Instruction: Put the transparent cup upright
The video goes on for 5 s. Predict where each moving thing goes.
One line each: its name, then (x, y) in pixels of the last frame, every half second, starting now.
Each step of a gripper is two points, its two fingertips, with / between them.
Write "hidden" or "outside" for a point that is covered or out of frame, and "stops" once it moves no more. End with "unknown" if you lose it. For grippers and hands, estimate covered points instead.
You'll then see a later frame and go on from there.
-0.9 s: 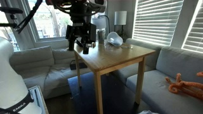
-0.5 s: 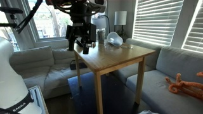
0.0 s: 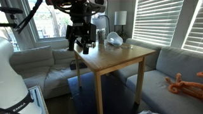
gripper: (86, 54)/(73, 51) (87, 53)/(74, 50) (102, 26)/(88, 29) (106, 20)/(98, 24) (109, 23)/(103, 26) (110, 22)/(104, 25) (113, 29)/(108, 31) (113, 31)/(109, 32) (114, 33)/(110, 34) (117, 33)/(113, 36) (117, 34)/(115, 36)

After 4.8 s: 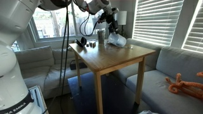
transparent plastic cup: (117, 40) (116, 37) (117, 36) (119, 35) (121, 32) (125, 33) (128, 37) (130, 41) (132, 43) stops
gripper: (117, 34)/(114, 36) (117, 33)/(117, 34) (119, 32)/(119, 32) (122, 32)/(121, 32) (123, 29)/(123, 29) (127, 31)/(127, 30) (128, 43)/(128, 43) (131, 44)/(131, 44) (132, 41)/(132, 38) (130, 17)/(127, 16) (110, 6)/(105, 7)

